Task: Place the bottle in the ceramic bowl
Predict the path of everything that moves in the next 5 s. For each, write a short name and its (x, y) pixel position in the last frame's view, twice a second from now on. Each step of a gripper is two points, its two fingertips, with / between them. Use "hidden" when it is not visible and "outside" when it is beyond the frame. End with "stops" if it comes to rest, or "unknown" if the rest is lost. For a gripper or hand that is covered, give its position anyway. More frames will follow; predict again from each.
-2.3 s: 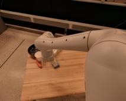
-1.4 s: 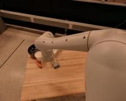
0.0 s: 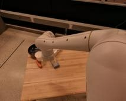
robot's right gripper: (44, 66)/(56, 65) (46, 56)/(57, 56) (46, 55)/(58, 56) (49, 51)/(60, 52) (50, 47)/(61, 48) (50, 46)/(61, 47) (49, 44)/(59, 46) (52, 46)/(62, 49) (52, 46)/(61, 49) (51, 50)/(59, 53) (51, 50)/(59, 52)

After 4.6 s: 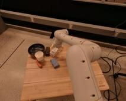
white plastic bottle: (56, 51) (56, 51) (56, 51) (56, 51) (55, 51) (55, 50) (54, 46) (52, 43) (45, 42) (40, 43) (38, 44)
robot's right gripper: (51, 50)/(59, 53) (50, 50)/(59, 51) (49, 49)/(58, 51) (52, 50)/(60, 52) (52, 51)/(59, 53) (54, 51)/(55, 51) (54, 46)/(54, 46) (53, 45)/(53, 45) (45, 43)/(46, 43) (38, 45)/(39, 45) (37, 45)/(38, 45)

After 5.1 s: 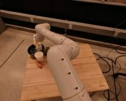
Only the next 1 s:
white plastic bottle: (38, 44) (34, 45) (34, 45)
robot's right gripper: (36, 45)/(37, 45) (33, 47)/(35, 46) (30, 47)/(38, 45)

